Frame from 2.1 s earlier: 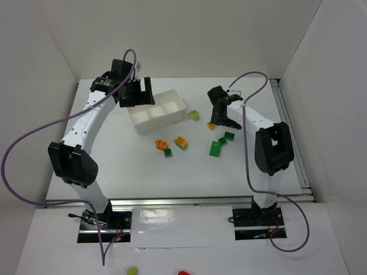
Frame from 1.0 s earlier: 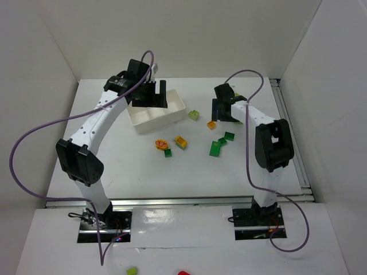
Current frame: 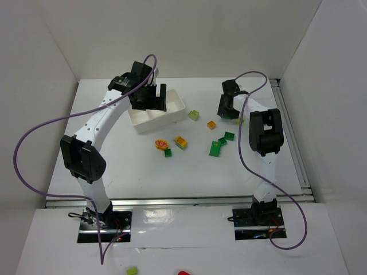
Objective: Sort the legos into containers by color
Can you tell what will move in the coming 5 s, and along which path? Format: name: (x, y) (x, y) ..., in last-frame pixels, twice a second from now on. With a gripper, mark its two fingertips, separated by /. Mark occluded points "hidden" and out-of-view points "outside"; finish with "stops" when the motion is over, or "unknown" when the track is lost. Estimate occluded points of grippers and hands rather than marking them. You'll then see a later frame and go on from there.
dark green lego brick: (228, 116) (224, 116) hidden (171, 96) (170, 100) (170, 104) (170, 105) (170, 105) (170, 105) (170, 105) hidden
lime square lego brick: (194, 115) (194, 115) (194, 115) (194, 115) hidden hidden (196, 115) (198, 115) (196, 99) (187, 104) (183, 106)
flat lime lego piece: (193, 116) (193, 116) (193, 116) (193, 116) hidden hidden (196, 117) (198, 117) (194, 100) (184, 105) (180, 108)
robot's left gripper: (146, 109)/(165, 110) (145, 109)/(163, 110) (124, 107)/(143, 104) (111, 106)/(130, 100) (110, 108)/(129, 102) (110, 109)/(130, 103) (109, 109)/(129, 103) (109, 109)/(129, 103) (145, 106)/(159, 103) (170, 105)/(174, 106) (174, 108)/(178, 109)
robot's right gripper: (222, 116)/(232, 118) (219, 117)/(228, 118) (192, 113)/(201, 112) (165, 93)/(179, 92) (193, 113)/(206, 113) (195, 121)/(208, 117) (192, 114)/(202, 109) (194, 114)/(198, 112) (195, 95)/(200, 93) (186, 103)/(187, 101) (180, 105)/(181, 103)

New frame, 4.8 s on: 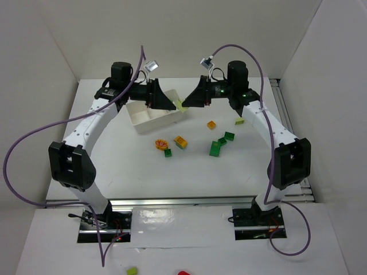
lime square lego brick: (183, 105) (182, 108) (186, 104) (190, 98) (193, 101) hidden (155, 111) (157, 110) stops
flat lime lego piece: (180, 107) (180, 110) (176, 115) (161, 108) (153, 107) (156, 116) stops
robot's left gripper: (173, 107)/(176, 108) (177, 108)/(179, 108) (176, 108)/(177, 108) (158, 108)/(161, 106) (150, 106)/(155, 104) (136, 102)/(152, 97) (109, 98)/(127, 89) (112, 101)/(130, 92) stops
robot's right gripper: (182, 104)/(182, 103) (179, 106)/(180, 105) (180, 104)/(181, 103) (185, 92)/(190, 92) (190, 99)/(195, 99) (168, 95)/(174, 95) (151, 104)/(159, 102) (183, 91)/(196, 91) (232, 98)/(246, 103) (229, 98)/(241, 103) (231, 97)/(236, 99)

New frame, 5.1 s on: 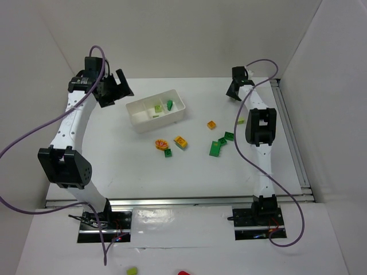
lime oblong lego brick: (240, 121) (240, 121) (240, 121) hidden (240, 121) hidden (237, 119) (213, 116) (175, 114) (158, 114) (158, 115)
robot's left gripper: (115, 102)/(132, 94) (113, 103)/(131, 95) (108, 104)/(126, 95) (107, 104)/(126, 95) (114, 104)/(132, 96) (115, 104)/(133, 97) (114, 104)/(132, 97) (112, 104)/(130, 97) (108, 105)/(127, 98) (105, 106)/(124, 99) (106, 108)/(125, 101)
robot's right gripper: (230, 96)/(236, 99) (204, 99)/(211, 100) (150, 96)/(156, 95) (155, 105)/(167, 102) (233, 110)/(248, 117) (231, 123)/(242, 131) (235, 117)/(239, 120) (204, 110)/(208, 111) (153, 93)/(157, 92) (164, 106)/(174, 105) (203, 117)/(218, 116)

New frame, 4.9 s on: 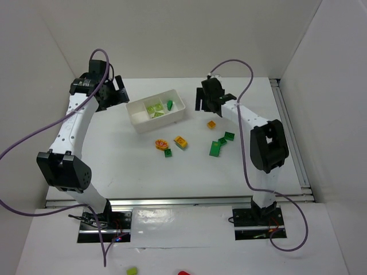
small orange lego brick: (212, 125) (212, 125) (212, 125) hidden hidden (139, 119) hidden hidden hidden hidden (140, 120)
rounded orange patterned lego: (162, 144) (162, 144) (162, 144) (162, 144) (162, 144) (162, 144) (162, 144) (162, 144) (162, 144) (162, 135) (144, 108)
robot's left gripper: (106, 108)/(125, 101) (107, 108)/(126, 101) (107, 108)/(126, 101) (107, 111)/(126, 104) (97, 110)/(116, 99) (98, 113)/(117, 102) (125, 138)/(143, 131) (151, 150)/(166, 141) (157, 149)/(167, 141) (157, 143)/(166, 137) (135, 106)/(145, 100)
robot's right gripper: (199, 107)/(214, 108) (206, 128)/(218, 126) (209, 126)/(214, 125) (156, 105)/(162, 102) (137, 113)/(142, 111) (129, 112)/(143, 106) (191, 96)/(208, 95) (209, 105)/(227, 105) (216, 105)/(234, 105) (217, 107)/(235, 107) (207, 113)/(225, 112)

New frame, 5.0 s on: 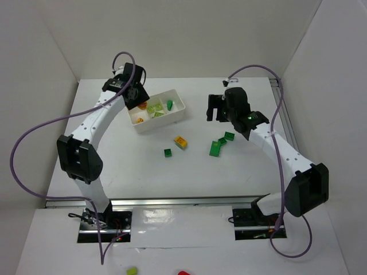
rounded orange patterned lego: (142, 105) (141, 118) stops
yellow lego with black stripes: (181, 142) (181, 142) (181, 142) (181, 142) (181, 139) (179, 118) (176, 109) (172, 112) (172, 110) stops
flat green lego plate: (180, 146) (180, 146) (180, 146) (180, 146) (180, 142) (176, 121) (172, 112) (168, 117) (169, 114) stops
robot's left gripper: (135, 106)/(145, 100) (131, 116)/(145, 110) (125, 107)/(142, 99) (119, 101)/(137, 92) (122, 101)/(140, 94) (152, 119)/(162, 116) (167, 117)/(172, 118) (171, 117)/(173, 119) (172, 117)/(173, 119) (169, 116)/(170, 117) (169, 116)/(170, 117)
robot's right gripper: (207, 113)/(225, 112) (175, 139)/(189, 131) (174, 145)/(184, 137) (175, 143)/(184, 138) (177, 142)/(183, 139) (183, 108)/(186, 107) (174, 107)/(175, 106) (167, 113)/(168, 112) (169, 109)/(170, 108) stops

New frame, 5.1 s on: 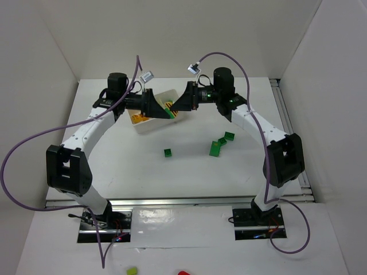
yellow lego with black stripes: (171, 108) (170, 109) (157, 106) (143, 102) (142, 114) (144, 116) stops
flat green lego plate: (169, 113) (168, 113) hidden hidden hidden hidden hidden (169, 106) (169, 105) (169, 105) hidden
robot's left gripper: (169, 116)/(170, 116) (168, 117)/(168, 117) (153, 126)/(154, 124) (114, 113)/(119, 110) (104, 114)/(110, 110) (130, 105)/(136, 103) (166, 97)/(171, 96) (165, 103)/(179, 98) (120, 89)/(138, 82) (117, 99)/(134, 92) (116, 102)/(133, 96)
robot's right gripper: (170, 109)/(171, 108) (169, 109)/(170, 108) (167, 105)/(169, 105) (141, 100)/(145, 99) (132, 114)/(143, 111) (178, 92)/(192, 92) (212, 114)/(228, 116) (193, 127)/(209, 127) (163, 154)/(179, 149) (163, 152)/(169, 150) (169, 108)/(175, 107)

